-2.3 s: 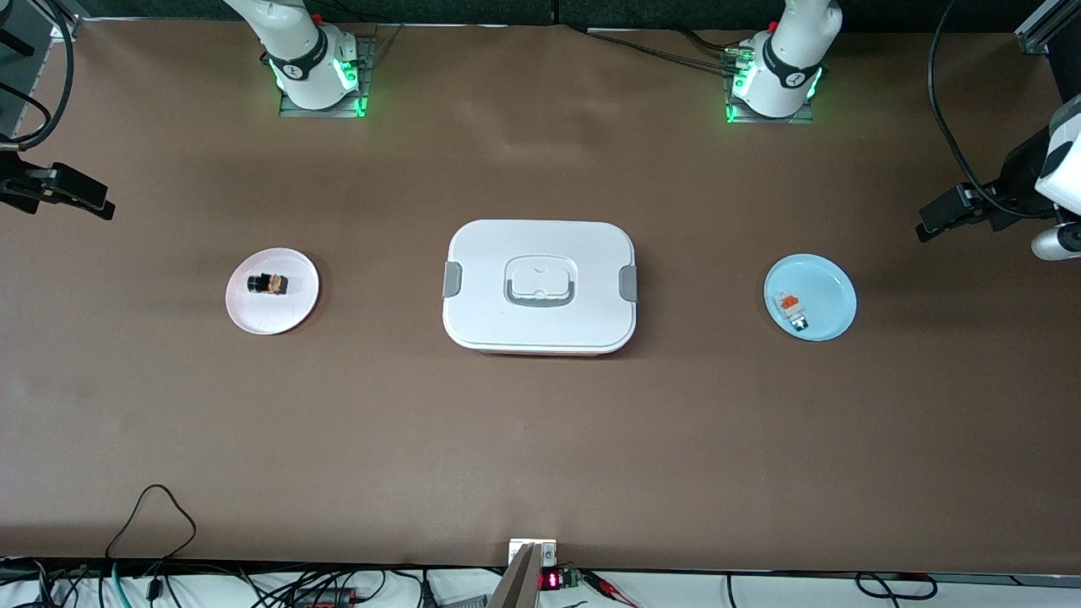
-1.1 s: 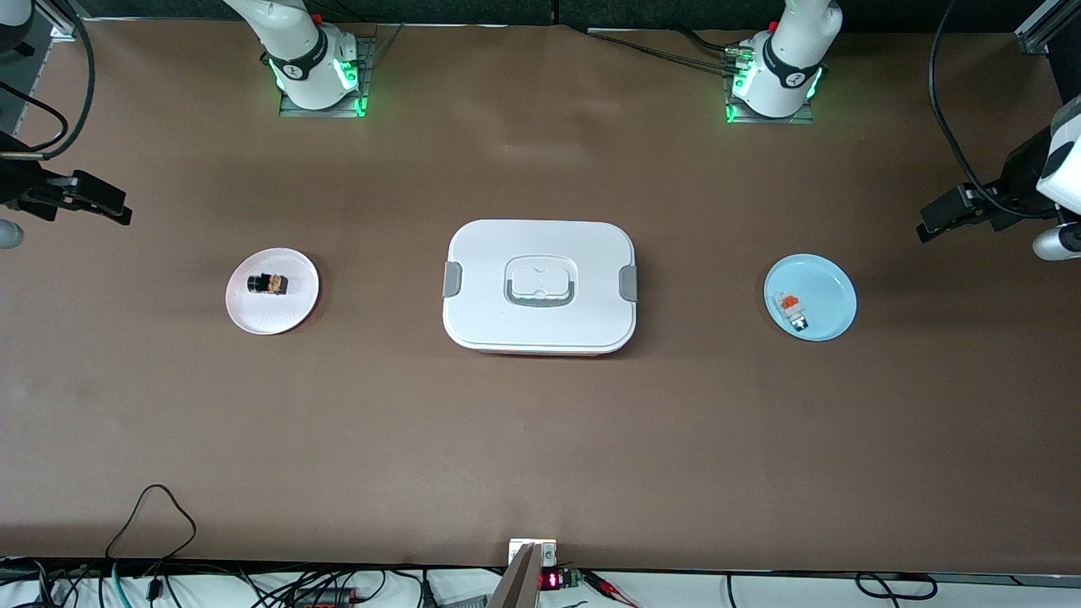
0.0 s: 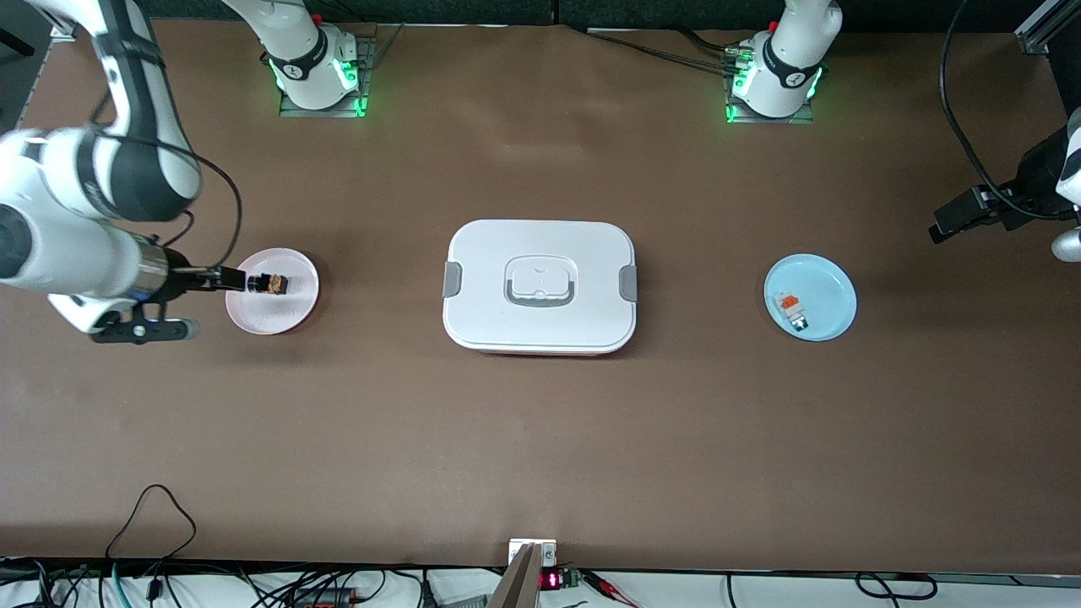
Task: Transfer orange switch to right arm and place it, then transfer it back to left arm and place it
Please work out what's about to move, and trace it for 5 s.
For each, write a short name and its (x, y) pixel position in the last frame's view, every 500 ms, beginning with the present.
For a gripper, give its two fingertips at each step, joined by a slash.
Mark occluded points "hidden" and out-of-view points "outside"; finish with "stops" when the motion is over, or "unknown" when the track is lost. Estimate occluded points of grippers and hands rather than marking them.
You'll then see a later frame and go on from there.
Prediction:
robot's right gripper: (189, 290)/(243, 288) (218, 282)/(264, 282) (232, 289)/(276, 290) (239, 293)/(282, 293) (249, 290)/(291, 292) (255, 285)/(296, 287) (252, 285)/(293, 286) stops

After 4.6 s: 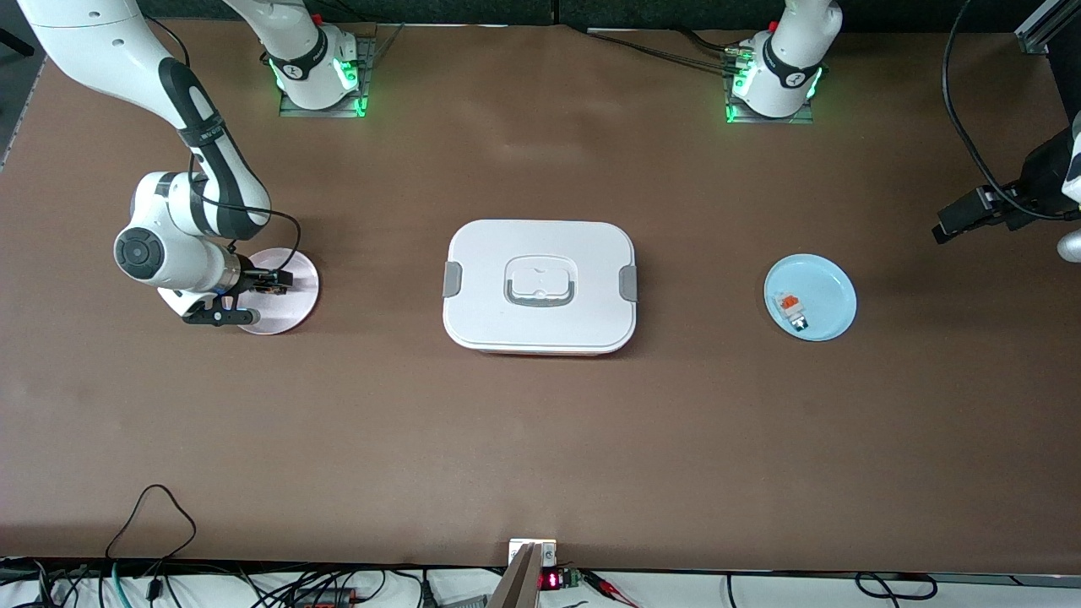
black and orange switch: (274, 280) (272, 278) (267, 278) (267, 282) (318, 273) (385, 256) (464, 222) (480, 207) (482, 205) (499, 208) (521, 212)
robot's left gripper: (937, 237)/(1003, 225) (937, 237)/(1003, 225) (938, 237)/(1003, 225) (954, 238)/(1019, 224) (964, 239)/(1028, 224) (970, 242)/(1033, 225) (981, 266)/(1046, 248) (971, 275)/(1022, 259) (968, 295)/(966, 284) (982, 320)/(927, 309) (877, 385)/(821, 366)
robot's right gripper: (251, 284)/(289, 285) (255, 284)/(286, 281) (250, 290)/(282, 285) (251, 295)/(287, 282) (289, 299)/(322, 271) (386, 281)/(402, 235) (485, 247)/(492, 196) (484, 236)/(495, 176) (488, 249)/(499, 189) (501, 242)/(513, 182) (527, 246)/(540, 187)

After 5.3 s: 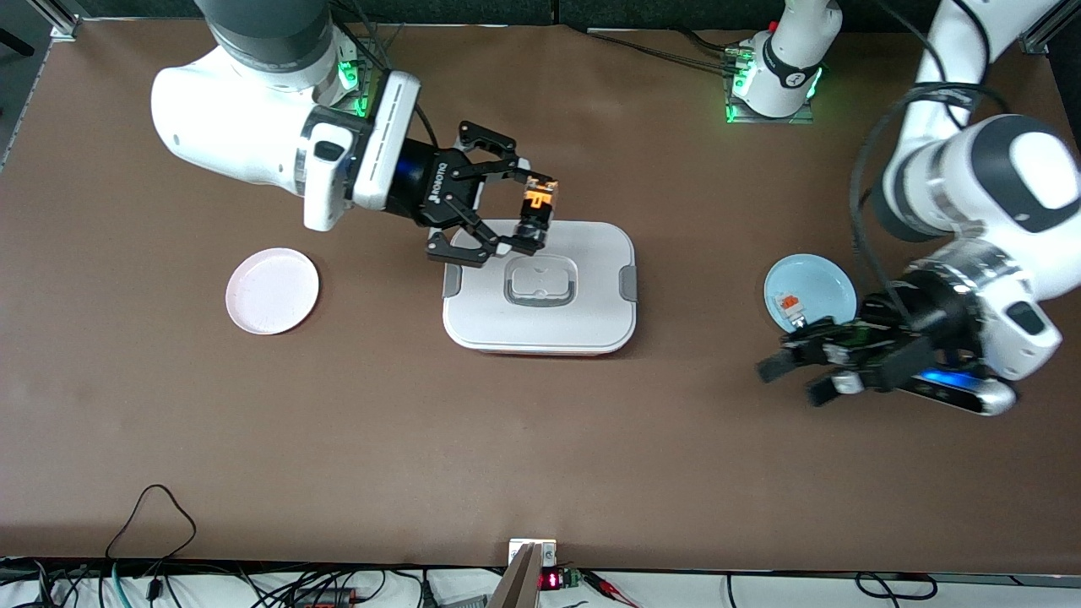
black and orange switch: (534, 215) (558, 226) (575, 232) (576, 231) (578, 236) (579, 242) (580, 243) (584, 243) stops
robot's left gripper: (807, 397)/(760, 377) (708, 370)/(679, 355) (725, 350)/(709, 342) (719, 324)/(730, 319) (706, 314)/(721, 308) (721, 247)/(741, 244) (731, 208)/(765, 207) (674, 223)/(711, 218) (721, 268)/(738, 261) (679, 294)/(690, 292) (607, 296)/(625, 299)
robot's right gripper: (541, 251)/(554, 193) (566, 266)/(578, 210) (579, 265)/(592, 210) (579, 266)/(591, 211) (583, 269)/(595, 215) (582, 274)/(595, 220) (581, 276)/(595, 222) (585, 276)/(599, 222) stops

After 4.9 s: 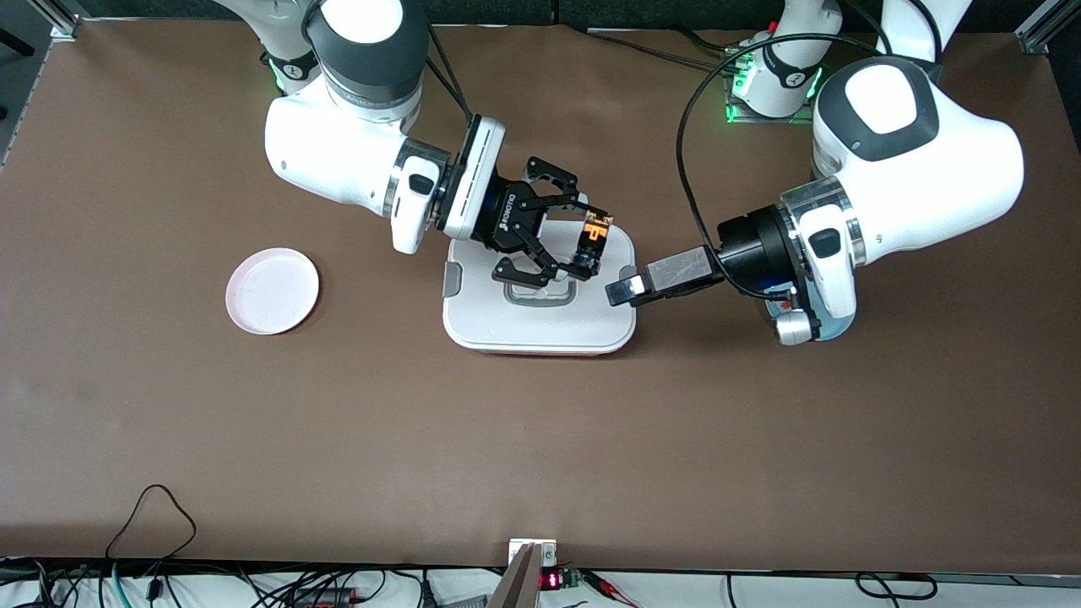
black and orange switch: (591, 243) (584, 255) (577, 267) (573, 275) (585, 264) (597, 252) (604, 250) stops
robot's left gripper: (610, 297)/(628, 299) (587, 282)/(608, 288) (620, 300)/(649, 306) (619, 260)/(656, 267) (607, 235)/(644, 242) (654, 252)/(688, 256) (673, 248)/(691, 249) (663, 263)/(676, 256) (636, 272)/(648, 262) (607, 263)/(622, 252) (604, 265)/(615, 256)
robot's right gripper: (592, 276)/(606, 224) (592, 282)/(605, 232) (587, 286)/(600, 238) (567, 307)/(589, 256) (585, 284)/(608, 227) (595, 286)/(617, 229) (603, 286)/(624, 231) stops

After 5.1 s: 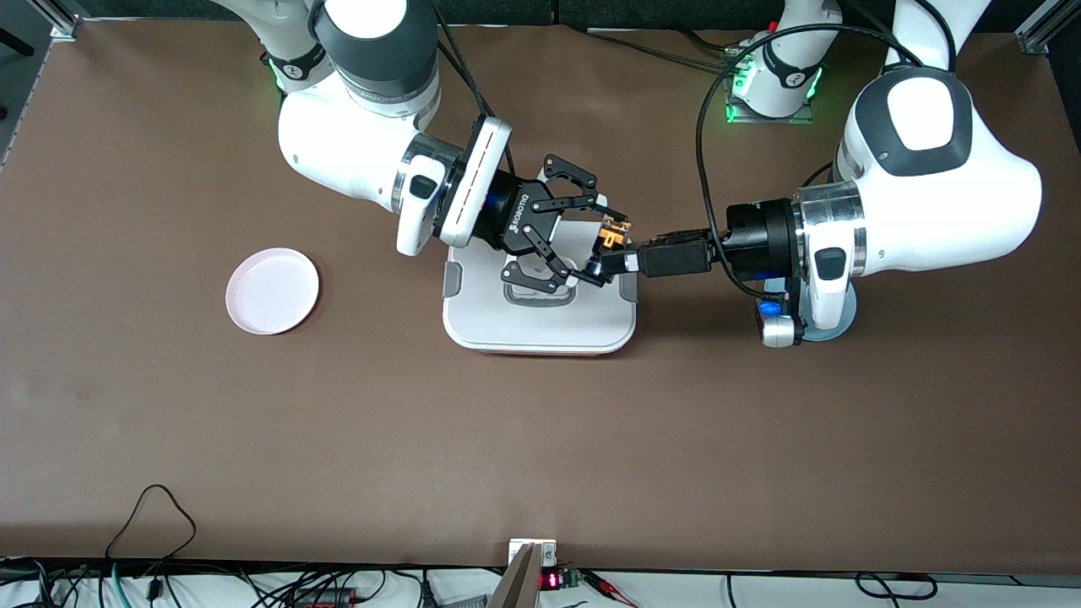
black and orange switch: (608, 248) (608, 248) (608, 248) (608, 248) (608, 249) (624, 260) (663, 279) (735, 294) (787, 288) (834, 275) (850, 284)
robot's left gripper: (603, 264)/(615, 256) (577, 245)/(594, 240) (575, 245)/(591, 241) (585, 254)/(600, 249) (586, 254)/(597, 251) (588, 254)/(598, 251) (638, 283)/(644, 278) (721, 300)/(725, 292) (767, 292)/(780, 286) (816, 271)/(836, 267) (846, 283)/(866, 283)
robot's right gripper: (606, 283)/(627, 228) (606, 283)/(627, 228) (606, 284)/(627, 228) (606, 283)/(627, 228) (606, 284)/(627, 229) (608, 284)/(628, 228) (599, 293)/(625, 220) (578, 312)/(606, 241) (448, 368)/(468, 301) (413, 366)/(429, 303) (416, 369)/(440, 316)

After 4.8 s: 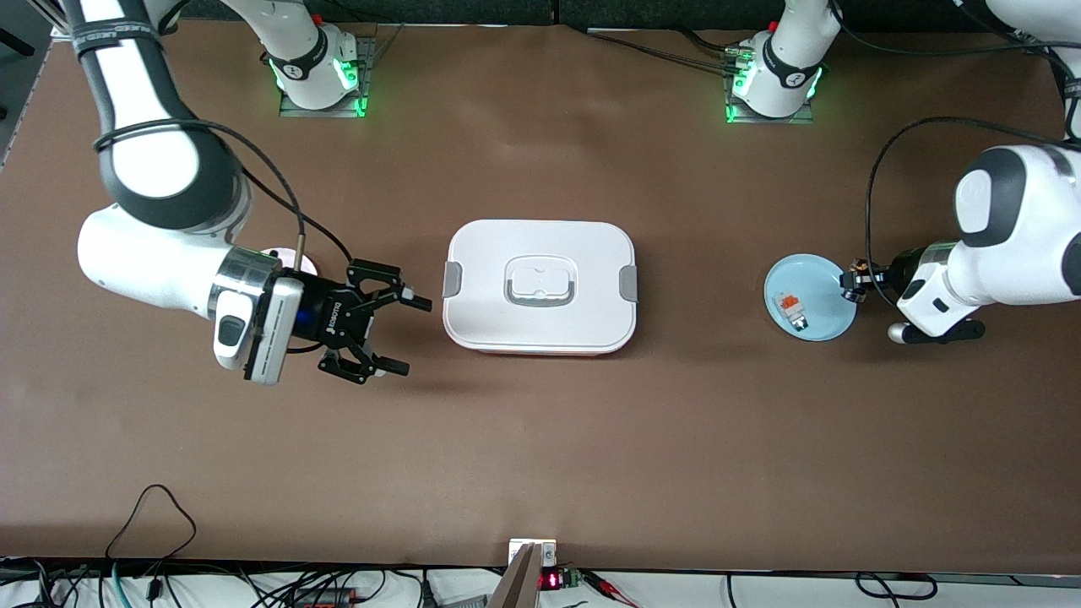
black and orange switch: (855, 280) (840, 292) (836, 299) stops
robot's left gripper: (842, 281)/(863, 279) (831, 294)/(850, 294) (824, 303)/(842, 303) (824, 306)/(860, 308) (863, 295)/(911, 299) (945, 242)/(1014, 252) (948, 213)/(1023, 213) (943, 213)/(1018, 212) (931, 211)/(1005, 212) stops
robot's right gripper: (413, 370)/(435, 312) (411, 356)/(441, 313) (351, 355)/(389, 331) (324, 321)/(372, 312) (235, 262)/(294, 255) (109, 265)/(179, 271) (60, 251)/(125, 260) (71, 228)/(135, 235) (94, 242)/(155, 247) stops

